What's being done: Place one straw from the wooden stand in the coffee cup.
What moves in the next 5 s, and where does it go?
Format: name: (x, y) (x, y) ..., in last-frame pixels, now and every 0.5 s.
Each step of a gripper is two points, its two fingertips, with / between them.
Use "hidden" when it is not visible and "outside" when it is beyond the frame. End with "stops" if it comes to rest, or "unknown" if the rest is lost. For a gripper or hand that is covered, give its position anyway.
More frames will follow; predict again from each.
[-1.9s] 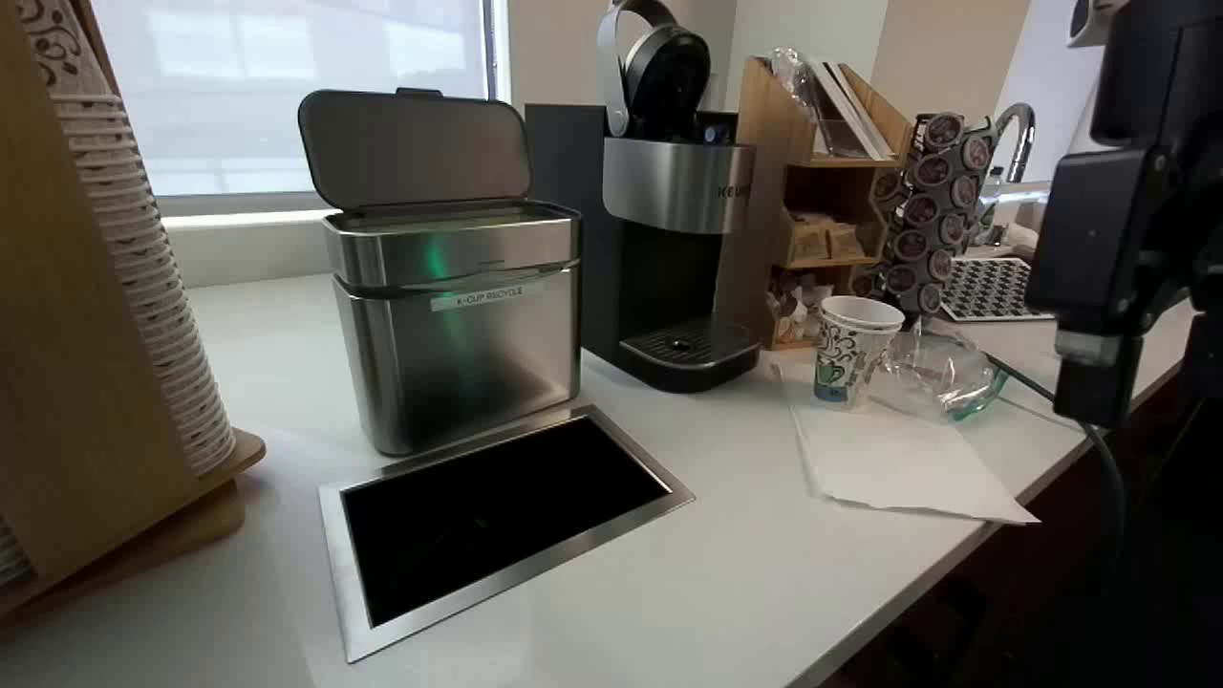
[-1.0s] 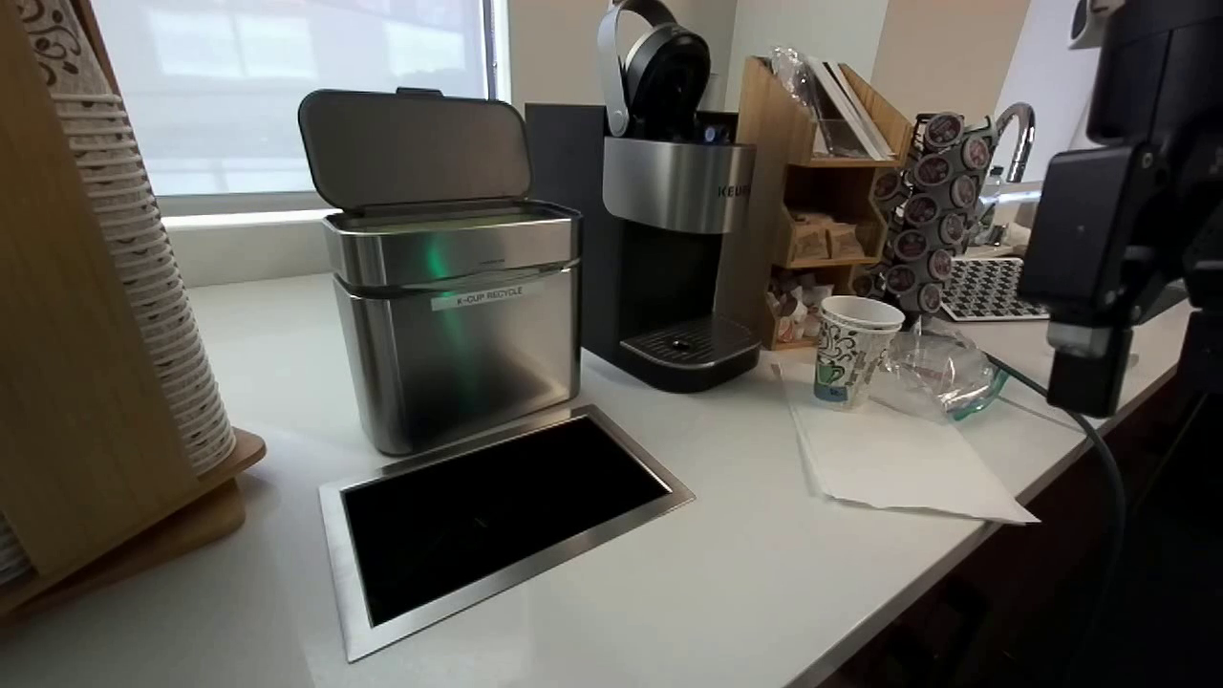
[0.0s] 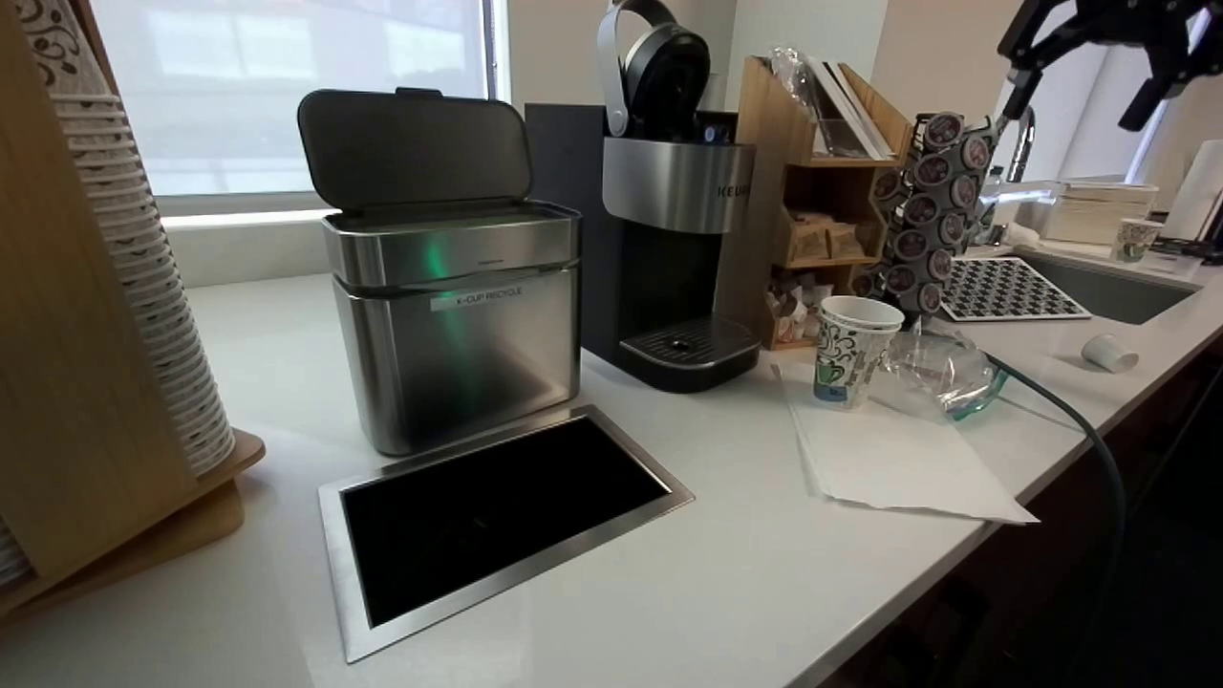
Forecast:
gripper: (1126, 129)/(1017, 120) (1115, 91)/(1009, 84) (1117, 72)/(1014, 73) (1083, 28)/(992, 41) (1045, 29)/(962, 44) (1025, 34)/(948, 54) (962, 40)/(897, 60) (918, 63)/(858, 82) (899, 82)/(841, 99) (888, 99)/(837, 114) (877, 109)/(842, 119)

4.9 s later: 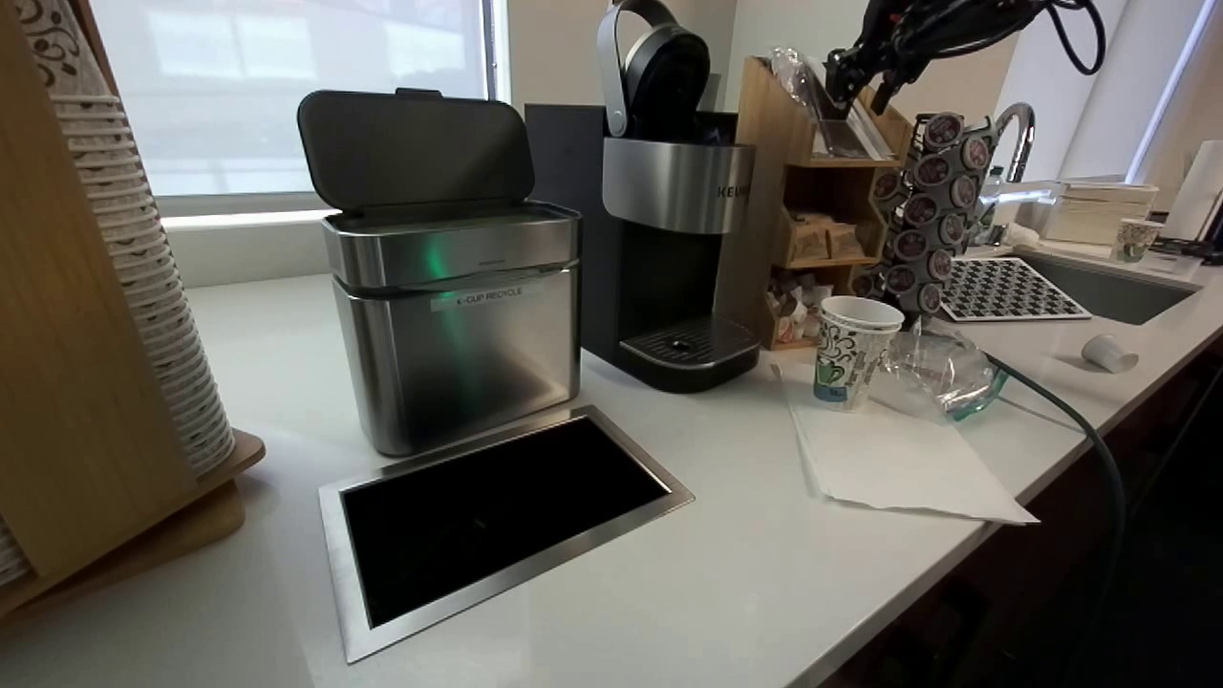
white paper-wrapped straw: (856, 109) (856, 109) (856, 109) (856, 109) (857, 97) (863, 74) (877, 31) (878, 33) (878, 52) (880, 79) (884, 90)
gripper: (877, 109)/(842, 119) (875, 115)/(842, 125) (862, 123)/(850, 127) (855, 126)/(855, 126) (857, 115)/(856, 115) (864, 89)/(864, 89) (879, 48)/(878, 48) (885, 43)/(884, 43) (885, 58)/(884, 58) (880, 92)/(879, 93) (888, 91)/(887, 91)

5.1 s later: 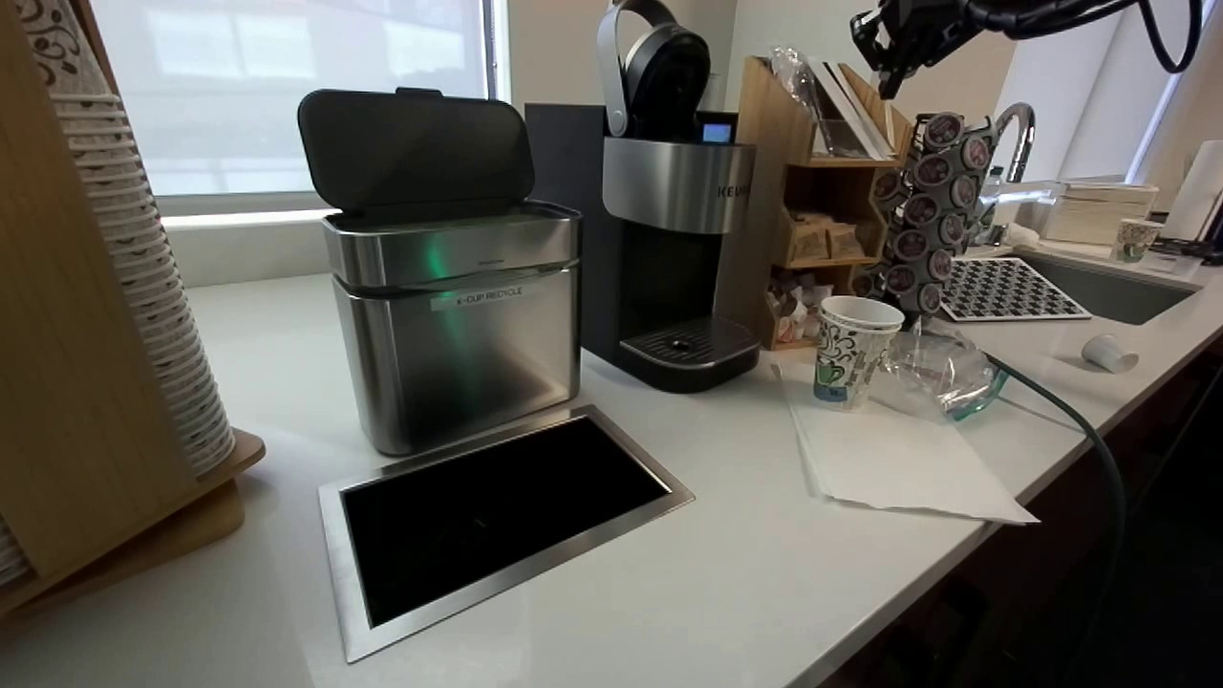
white paper-wrapped straw: (885, 90) (877, 96) (879, 126) (879, 166) (891, 196) (895, 209) (887, 206) (861, 212) (834, 224) (833, 241) (840, 257)
gripper: (888, 91)/(887, 91) (880, 97)/(879, 97) (884, 130)/(883, 130) (880, 170)/(879, 170) (902, 205)/(901, 205) (898, 218)/(898, 218) (898, 211)/(897, 211) (864, 223)/(863, 224) (833, 237)/(832, 238) (833, 236)/(832, 236) (836, 245)/(836, 246)

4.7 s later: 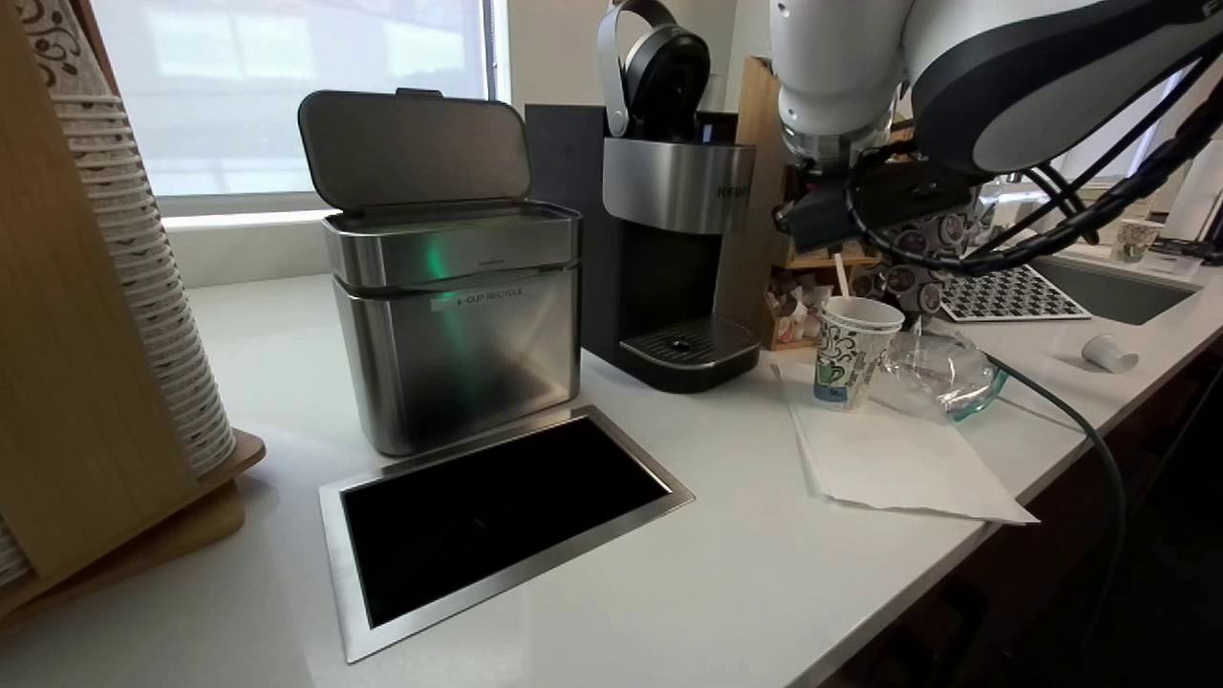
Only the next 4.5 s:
white paper-wrapped straw: (835, 252) (844, 262) (852, 272) (860, 282) (862, 296) (864, 311) (853, 321) stops
gripper: (834, 244)/(833, 244) (840, 244)/(839, 245) (850, 255)/(849, 256) (857, 270)/(856, 271) (858, 279)/(857, 279) (860, 287)/(856, 288) (883, 278)/(834, 295) (877, 263)/(801, 281) (894, 267)/(820, 277) (909, 267)/(837, 272)

